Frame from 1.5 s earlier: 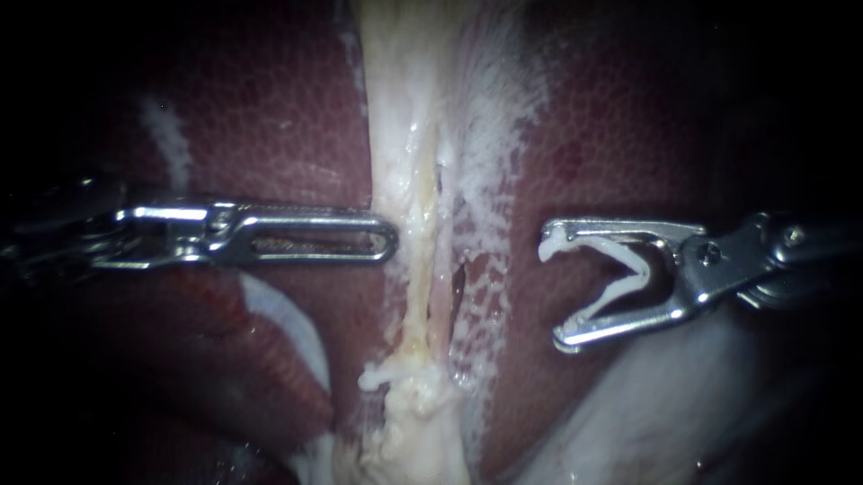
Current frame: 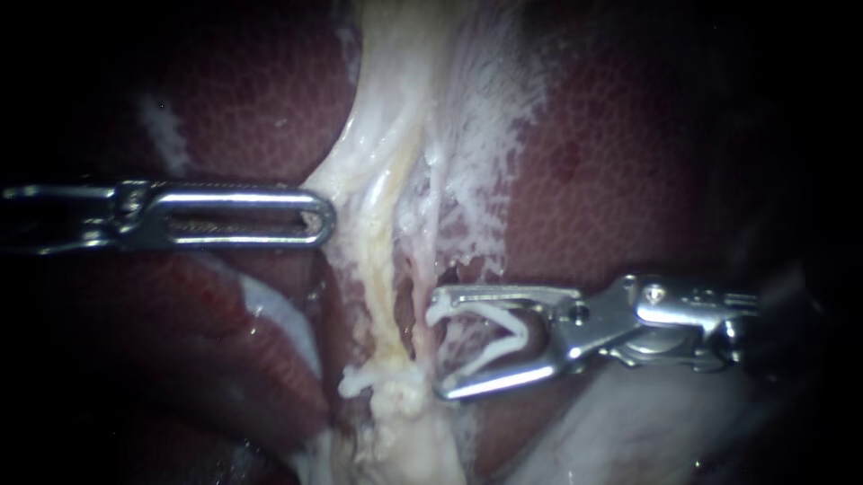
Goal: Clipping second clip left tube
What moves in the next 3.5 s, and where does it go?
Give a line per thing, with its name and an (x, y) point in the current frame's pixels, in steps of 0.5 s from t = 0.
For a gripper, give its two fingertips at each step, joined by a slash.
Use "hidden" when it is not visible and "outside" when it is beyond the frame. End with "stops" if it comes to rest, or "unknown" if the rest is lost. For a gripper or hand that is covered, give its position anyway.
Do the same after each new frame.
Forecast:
white surgical clip: (477, 338) (455, 338) (425, 352) (394, 365) (375, 363) (361, 373) (355, 366) (356, 349)
white surgical clip: (380, 379) (379, 380) (371, 384) (356, 389) (366, 386) stops
left gripper: (334, 217)/(330, 222) (335, 222)/(331, 227) (337, 224)/(333, 230) (340, 226)/(336, 231) (341, 228)/(337, 234) (344, 232)/(340, 237) stops
right gripper: (433, 292)/(440, 392) (412, 300)/(417, 394) (386, 314)/(383, 404) (359, 324)/(351, 412) (334, 327)/(339, 413) (316, 342)/(326, 423) (309, 344)/(316, 403) (314, 350)/(316, 360)

